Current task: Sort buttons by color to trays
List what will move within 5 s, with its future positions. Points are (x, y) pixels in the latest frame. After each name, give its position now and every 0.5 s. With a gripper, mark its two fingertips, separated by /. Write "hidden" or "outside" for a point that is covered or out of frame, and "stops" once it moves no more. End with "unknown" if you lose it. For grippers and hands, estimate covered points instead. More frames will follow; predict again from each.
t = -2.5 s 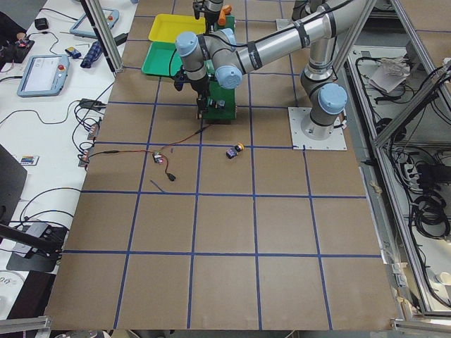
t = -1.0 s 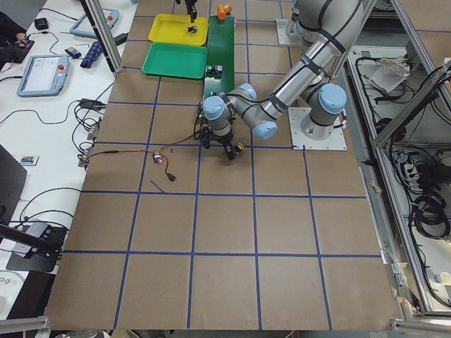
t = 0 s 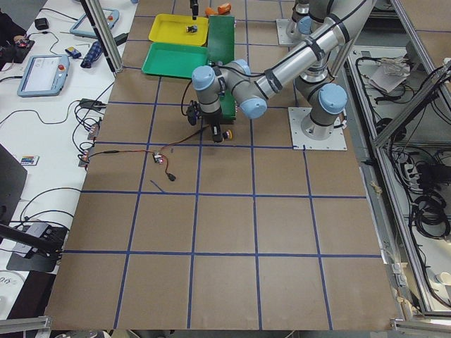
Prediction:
yellow push button: (223, 136) (219, 126) (215, 115) (211, 105) (211, 104) (211, 102) (211, 99) (211, 97) (211, 95) (212, 93) (212, 91)
green push button: hidden hidden hidden hidden hidden (217, 78) (218, 76) (218, 74) (218, 72) stops
green push button: (215, 66) hidden hidden hidden hidden hidden (216, 54) (207, 46) (197, 38) (191, 45) (185, 56)
robot's left gripper: (219, 141)/(218, 134) (205, 109)/(206, 102) (205, 106)/(207, 99) (207, 107)/(210, 99) (202, 105)/(208, 90) (198, 88)/(202, 75) (213, 63)/(216, 50) (222, 61)/(225, 49) stops
robot's right gripper: (195, 20)/(193, 9) (208, 10)/(208, 0) (219, 27)/(220, 17) (216, 44)/(217, 35) (212, 53)/(213, 45) (214, 58)/(214, 50) (214, 56)/(214, 53) (207, 49)/(207, 45) (195, 40)/(195, 36) (186, 44)/(186, 41) (192, 43)/(193, 33)

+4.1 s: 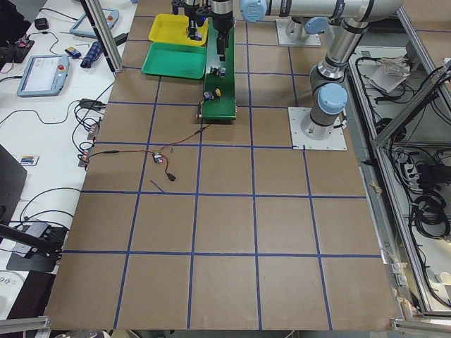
yellow push button: (211, 94) (212, 93) (212, 91) (212, 88) (212, 86) (212, 84) (213, 82) (213, 80) (213, 78) (213, 76) (213, 74)
green push button: (218, 71) (218, 70) (218, 68) (218, 66) (218, 64) (218, 63) (218, 61) (218, 59) (218, 57) (215, 50) (208, 40)
green push button: (195, 36) (190, 47) (185, 58) stops
robot's right gripper: (193, 40)/(193, 36) (186, 45)/(186, 40) (195, 41)/(197, 32) (214, 44)/(216, 34) (226, 51)/(228, 41) (224, 59)/(226, 49) (223, 61)/(225, 51) (221, 62)/(222, 52) (220, 61)/(221, 54) (218, 57)/(219, 53) (211, 45)/(211, 40)

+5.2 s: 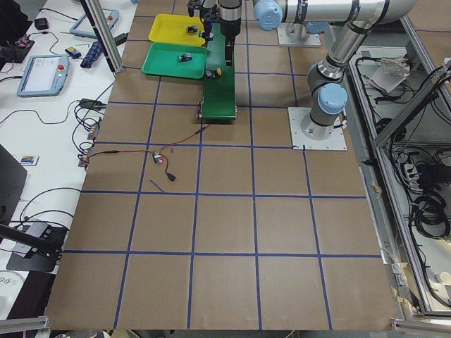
yellow push button: (213, 73) (213, 71) (213, 70) (214, 68) (214, 66) (214, 65) (214, 63) (214, 61) (214, 59) (214, 54) (213, 46)
green push button: (206, 35) (200, 42) (194, 49) (190, 54) stops
robot's right gripper: (207, 41)/(207, 36) (197, 37)/(197, 33) (193, 43)/(193, 38) (191, 48)/(190, 39) (197, 41)/(197, 30) (209, 45)/(210, 35) (214, 55)/(215, 44) (212, 60)/(211, 49) (212, 64)/(209, 54) (213, 64)/(210, 55) (215, 55)/(213, 49)

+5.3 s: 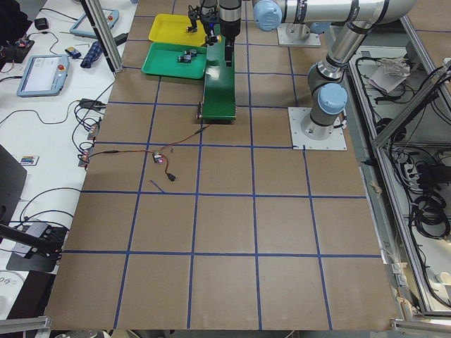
yellow push button: (213, 40) (204, 23) (198, 19) (193, 21) (191, 29) (189, 36) stops
robot's right gripper: (212, 46)/(211, 41) (204, 28)/(202, 23) (197, 22)/(195, 18) (193, 27)/(191, 22) (191, 32)/(189, 27) (192, 29)/(188, 20) (200, 15)/(196, 6) outside outside outside outside

